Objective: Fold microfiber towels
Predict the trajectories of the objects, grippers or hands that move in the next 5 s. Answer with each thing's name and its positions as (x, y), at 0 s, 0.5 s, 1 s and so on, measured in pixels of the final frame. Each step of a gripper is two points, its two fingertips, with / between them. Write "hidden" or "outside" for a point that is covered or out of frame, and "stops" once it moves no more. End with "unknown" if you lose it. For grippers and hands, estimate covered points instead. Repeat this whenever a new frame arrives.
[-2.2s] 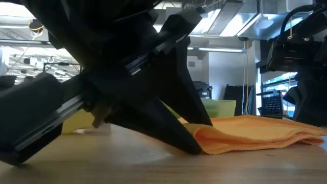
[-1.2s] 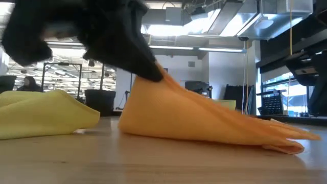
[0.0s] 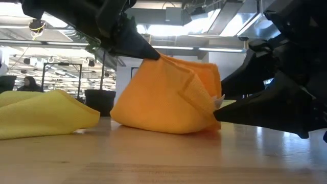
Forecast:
orange microfiber towel: (168, 96) (169, 95) (170, 96) (169, 97) (165, 100) (162, 102) (162, 102) (163, 102) (163, 103) (170, 100) (183, 98)
robot's left gripper: (159, 56)/(159, 56) (163, 54)/(163, 54) (162, 56)/(162, 56) (157, 63)/(157, 63) (157, 63)/(157, 63) (157, 63)/(157, 63) (157, 63)/(157, 63) (158, 64)/(158, 64) (158, 64)/(158, 64) (151, 59)/(151, 59) (93, 43)/(93, 43)
robot's right gripper: (218, 124)/(213, 100) (207, 125)/(203, 101) (195, 101)/(200, 84) (209, 84)/(214, 73) (190, 83)/(195, 75) (174, 76)/(179, 70) (171, 80)/(175, 71) (165, 77)/(168, 69) (165, 89)/(166, 82) (194, 67)/(194, 66) (274, 91)/(273, 91)

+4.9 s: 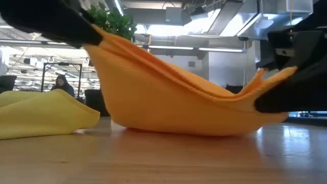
orange microfiber towel: (179, 96) (201, 104) (214, 107) (213, 102) (211, 104) (206, 111) (207, 118) (209, 121) stops
robot's left gripper: (104, 41)/(104, 41) (107, 63)/(107, 63) (151, 82)/(151, 82) (145, 89)/(145, 89) (152, 92)/(152, 92) (145, 103)/(145, 103) (146, 105)/(146, 105) (149, 101)/(150, 101) (154, 89)/(154, 88) (155, 82)/(155, 80) (158, 73)/(159, 70)
robot's right gripper: (263, 95)/(262, 95) (264, 51)/(263, 51) (250, 98)/(250, 98) (231, 80)/(231, 80) (236, 71)/(236, 72) (221, 88)/(221, 88) (221, 107)/(221, 107) (222, 111)/(223, 111) (219, 103)/(222, 106) (224, 80)/(227, 84) (227, 97)/(229, 98)

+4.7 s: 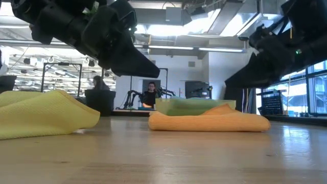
orange microfiber towel: (209, 121) (209, 122) (209, 122) (209, 122) (209, 122) (209, 122) (209, 122) (208, 122) (206, 118) (203, 114) (200, 110)
robot's left gripper: (159, 74)/(159, 72) (158, 73)/(158, 71) (155, 74)/(155, 72) (165, 49)/(163, 49) (183, 88)/(180, 95) (169, 102)/(163, 113) (168, 102)/(162, 113) (168, 101)/(163, 112) (168, 100)/(160, 113) (168, 109)/(162, 123) (161, 97)/(159, 113)
robot's right gripper: (225, 78)/(226, 81) (228, 107)/(230, 107) (220, 71)/(221, 73) (253, 60)/(243, 61) (282, 111)/(253, 99) (274, 133)/(252, 114) (260, 131)/(246, 114) (251, 125)/(250, 124) (247, 106)/(247, 106) (233, 98)/(233, 98) (228, 91)/(228, 91)

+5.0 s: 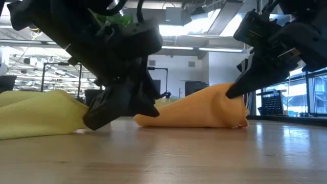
orange microfiber towel: (200, 110) (200, 110) (200, 110) (200, 112) (200, 114) (199, 116) (199, 116) (198, 116) (198, 117) (201, 90) (202, 63)
robot's left gripper: (161, 97)/(159, 113) (154, 103)/(153, 119) (152, 114)/(149, 128) (150, 119)/(149, 123) (147, 125)/(147, 125) (151, 116)/(151, 116) (153, 120)/(153, 120) (153, 119)/(153, 119) (152, 119)/(152, 119) (160, 70)/(160, 70) (170, 46)/(170, 46)
robot's right gripper: (228, 91)/(228, 91) (229, 90)/(228, 90) (229, 90)/(229, 90) (231, 91)/(230, 92) (242, 99)/(236, 98) (244, 76)/(228, 73) (231, 122)/(219, 98) (247, 121)/(237, 101) (247, 115)/(247, 114) (246, 60)/(246, 59) (229, 35)/(229, 35)

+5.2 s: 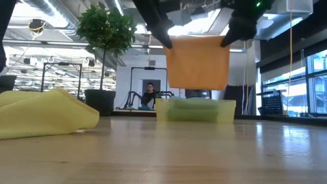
orange microfiber towel: (197, 63) (191, 72) (188, 81) (189, 86) (190, 89) (189, 93) (189, 96) (189, 97) (189, 99) stops
robot's left gripper: (169, 46)/(169, 46) (169, 52)/(169, 52) (167, 66)/(167, 66) (166, 74)/(166, 74) (166, 83)/(166, 83) (165, 93)/(165, 93) (171, 75)/(171, 76) (187, 50)/(187, 49) (190, 19)/(190, 17) outside (130, 53)/(129, 50)
robot's right gripper: (224, 42)/(224, 42) (211, 52)/(211, 52) (208, 69)/(208, 68) (209, 74)/(209, 74) (214, 81)/(214, 81) (225, 97)/(224, 96) (213, 82)/(213, 82) (196, 72)/(195, 73) (193, 100)/(193, 101) (194, 76)/(194, 77) (197, 43)/(195, 46)

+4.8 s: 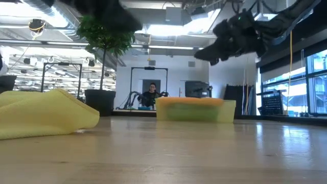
yellow microfiber towel: (41, 115) (41, 115) (41, 115) (41, 115) (41, 115) (41, 116) (43, 116) (43, 116) (50, 117) (124, 76) (133, 71)
robot's left gripper: (145, 24)/(144, 21) (128, 53)/(127, 51) (114, 53)/(112, 50) (80, 87)/(77, 87) (38, 70)/(33, 67) (7, 105)/outside (17, 92)/(0, 77) (22, 112)/(9, 102) (31, 116)/(27, 115) (104, 15)/(104, 15) (125, 11)/(125, 11)
robot's right gripper: (195, 51)/(193, 54) (208, 39)/(205, 42) outside/(214, 1) outside outside outside outside outside outside outside outside

